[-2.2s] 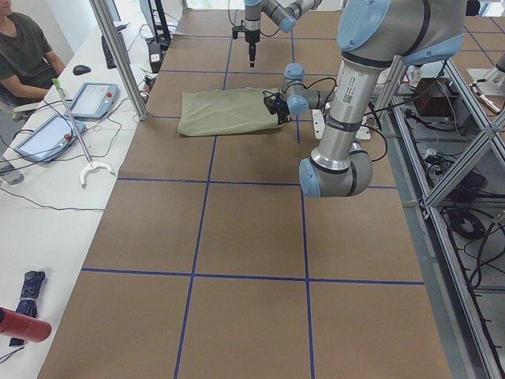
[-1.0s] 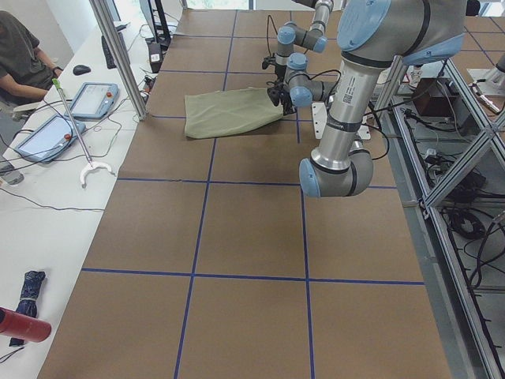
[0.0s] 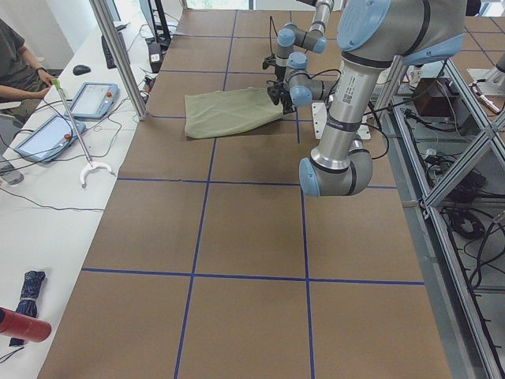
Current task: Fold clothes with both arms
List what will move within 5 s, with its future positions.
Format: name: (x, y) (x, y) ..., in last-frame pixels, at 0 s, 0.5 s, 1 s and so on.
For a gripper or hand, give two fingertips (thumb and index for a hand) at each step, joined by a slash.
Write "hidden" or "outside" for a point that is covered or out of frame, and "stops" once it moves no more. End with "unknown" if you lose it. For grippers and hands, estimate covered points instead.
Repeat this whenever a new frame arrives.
olive green shirt: (234, 113) (234, 113) (237, 113) (243, 112) (249, 112) (251, 113) (252, 113) (253, 114) (250, 114) stops
human hand on the left: (48, 88)/(51, 90) (33, 86)/(37, 89) (24, 84)/(28, 88) outside outside outside outside (17, 91)/(21, 96) (20, 90)/(24, 94) (45, 88)/(48, 90) (45, 86)/(49, 89)
human hand on the right: (49, 83)/(55, 84) (31, 81)/(37, 83) (23, 80)/(29, 83) (33, 82)/(38, 85) (43, 84)/(47, 87) (33, 84)/(37, 88) (20, 85)/(25, 89) (10, 85)/(16, 90) (11, 85)/(17, 91) (5, 79)/(10, 81) (7, 82)/(13, 85)
robot's left gripper: (285, 114)/(285, 113) (285, 114)/(284, 113) (285, 114)/(285, 113) (285, 114)/(285, 113) (297, 110)/(296, 110) (313, 106)/(312, 105) (288, 103)/(287, 102) (262, 112)/(262, 111) (247, 115)/(247, 115) (237, 117)/(236, 115) (208, 129)/(204, 115)
robot's right gripper: (277, 98)/(283, 90) (278, 98)/(281, 94) (279, 96)/(279, 96) (279, 95)/(279, 95) (295, 89)/(295, 88) (310, 82)/(310, 82) (288, 83)/(288, 82) (264, 86)/(264, 86) (248, 89)/(249, 88) (240, 91)/(240, 91) (221, 90)/(228, 86)

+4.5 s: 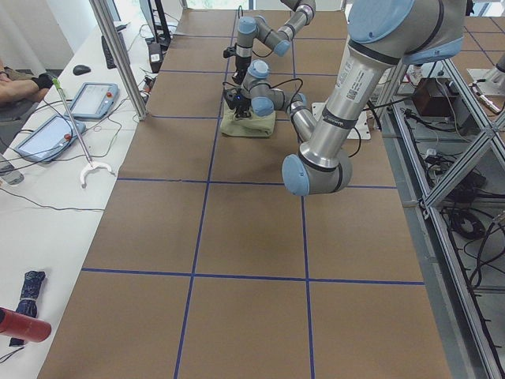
human hand on the left: (45, 88)/(48, 90) (45, 86)/(49, 89) (46, 85)/(49, 87) (45, 84)/(49, 86) (41, 83)/(45, 84) (37, 82)/(42, 82) stops
human hand on the right: (5, 79)/(10, 81) (7, 82)/(13, 85) (9, 85)/(16, 89) (11, 88)/(18, 92) stops
robot's left gripper: (237, 117)/(236, 115) (208, 129)/(204, 115) (188, 136)/(186, 119) (169, 168)/(174, 150) (161, 221)/(177, 202) (165, 257)/(179, 235) (192, 288)/(202, 262) (214, 282)/(225, 256) (218, 290)/(232, 263) stops
robot's right gripper: (240, 91)/(240, 91) (221, 90)/(228, 86) (211, 73)/(219, 66) (211, 41)/(214, 34) (229, 15)/(228, 7) (244, 6)/outside (250, 8)/(249, 0) (251, 10)/(251, 3) (251, 9)/(251, 3) (254, 6)/outside (255, 5)/outside

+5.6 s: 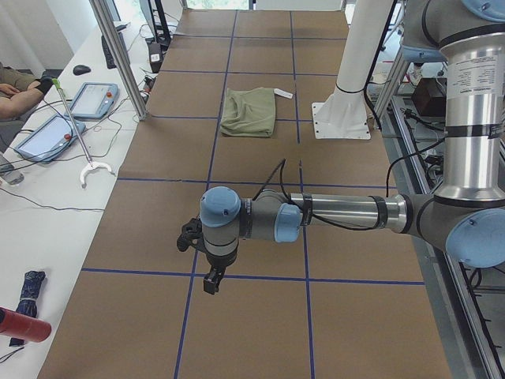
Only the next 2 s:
human hand on the left: (36, 82)/(41, 82) (19, 85)/(24, 89) (26, 89)/(32, 93) stops
human hand on the right: (11, 89)/(18, 93) (23, 83)/(30, 88) (30, 88)/(36, 93) stops

